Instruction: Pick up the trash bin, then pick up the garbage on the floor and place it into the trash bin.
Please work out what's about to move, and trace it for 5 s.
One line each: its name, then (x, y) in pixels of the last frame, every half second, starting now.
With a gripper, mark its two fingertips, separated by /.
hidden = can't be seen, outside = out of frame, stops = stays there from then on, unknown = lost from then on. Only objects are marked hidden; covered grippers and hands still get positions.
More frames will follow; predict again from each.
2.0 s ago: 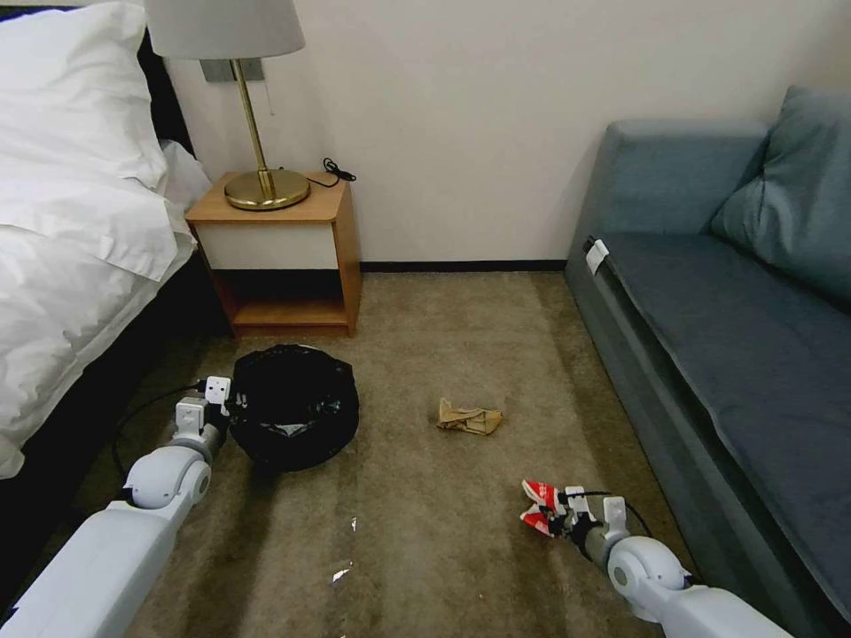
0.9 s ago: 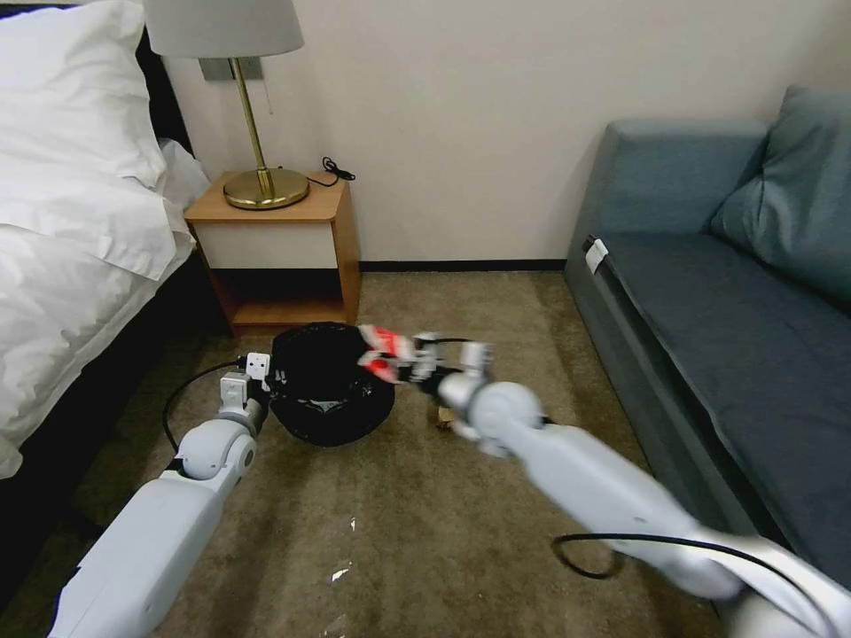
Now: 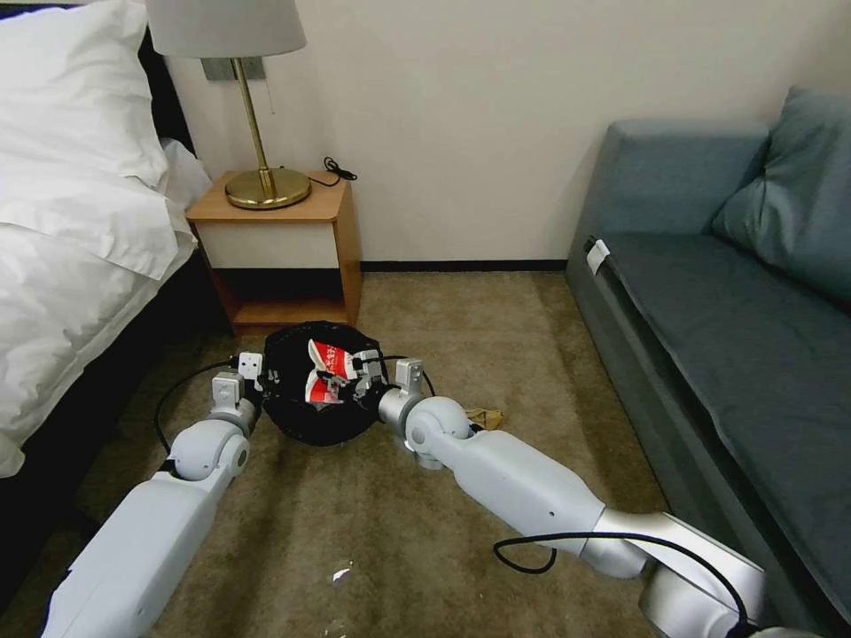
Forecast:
trash bin with black liner: (323, 383) (320, 387) (314, 386) (303, 393) (294, 392) (288, 394) (294, 394) (303, 393) (312, 392) stops
crushed red and white paper cup: (330, 372) (333, 374) (339, 381) (315, 404) (309, 398) (304, 401) (308, 401) (318, 399) (328, 398) stops
robot's left gripper: (275, 363)/(275, 363) (273, 367)/(273, 367) (263, 368)/(264, 368) (254, 372)/(254, 372) (237, 371)/(237, 371) (236, 374)/(237, 374) (246, 372)/(246, 372) (266, 369)/(266, 370) stops
robot's right gripper: (334, 373)/(320, 375) (345, 373)/(308, 379) (377, 360)/(337, 365) (410, 366)/(373, 371) (445, 384)/(409, 394) (456, 405)/(426, 427) (471, 409)/(443, 434) (480, 411)/(453, 434) (472, 419)/(457, 431) (465, 428)/(464, 428) (455, 429)/(455, 429)

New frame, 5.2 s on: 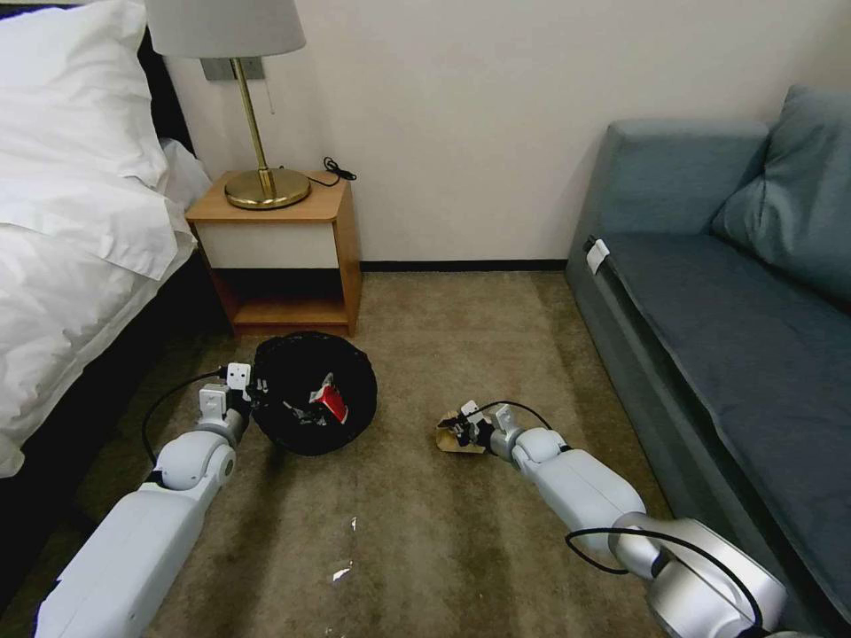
crumpled brown paper: (464, 432) (464, 432) (464, 432) (464, 432) (464, 432) (464, 432) (465, 432) (462, 430) (446, 421) (437, 414) (447, 388)
robot's right gripper: (444, 421)/(444, 421) (443, 418)/(432, 427) (457, 420)/(432, 440) (456, 427)/(428, 450) (453, 429)/(425, 453) (452, 429)/(424, 452) (452, 427)/(423, 449) (447, 431)/(424, 450) (432, 438)/(425, 444) (426, 441)/(426, 441) (436, 403)/(436, 403)

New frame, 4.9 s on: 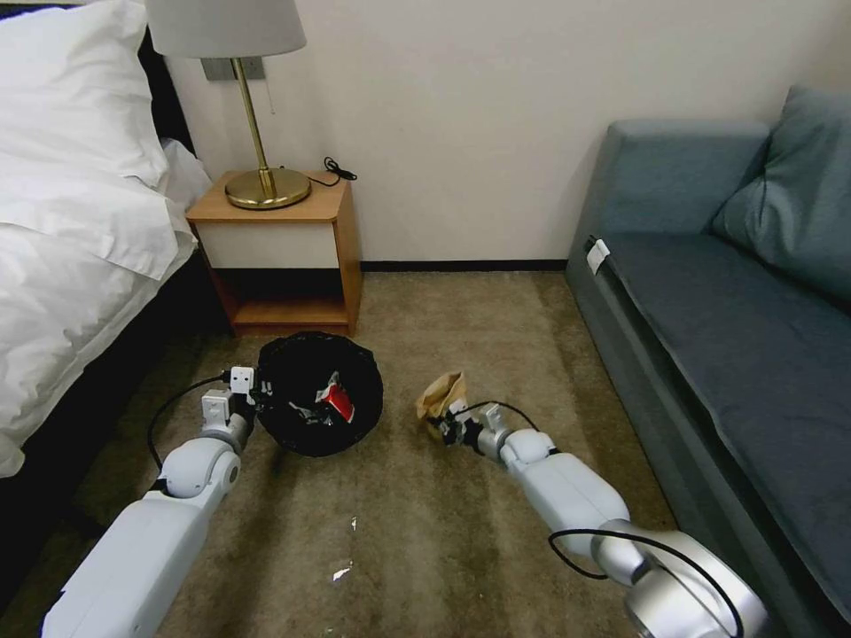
trash bin with black liner: (319, 393) (318, 389) (316, 376) (314, 368) (309, 372) (302, 378) (309, 359) (305, 350) (288, 364) (277, 376) (272, 376)
crushed red and white paper cup: (335, 397) (335, 394) (332, 382) (330, 373) hidden (321, 380) (329, 366) (335, 358) hidden hidden hidden
crumpled brown paper: (441, 400) (444, 323) (353, 330) (294, 352) (302, 379) (299, 411) (312, 383) (315, 364) (300, 371) (287, 379) (282, 373)
robot's left gripper: (270, 372)/(270, 372) (272, 370)/(272, 370) (265, 357)/(265, 357) (265, 350)/(265, 350) (259, 356)/(259, 356) (251, 365)/(251, 365) (255, 354)/(255, 354) (274, 369)/(274, 369) (241, 395)/(241, 395) (238, 406)/(244, 400) (201, 415)/(228, 389)
robot's right gripper: (431, 418)/(431, 418) (436, 338)/(435, 338) (339, 321)/(339, 321) (271, 381)/(271, 382) (301, 373)/(299, 374) (313, 369)/(290, 383) (364, 280)/(327, 289) (402, 293)/(367, 300) (406, 298)/(370, 305) (401, 305)/(366, 313) (396, 312)/(361, 320)

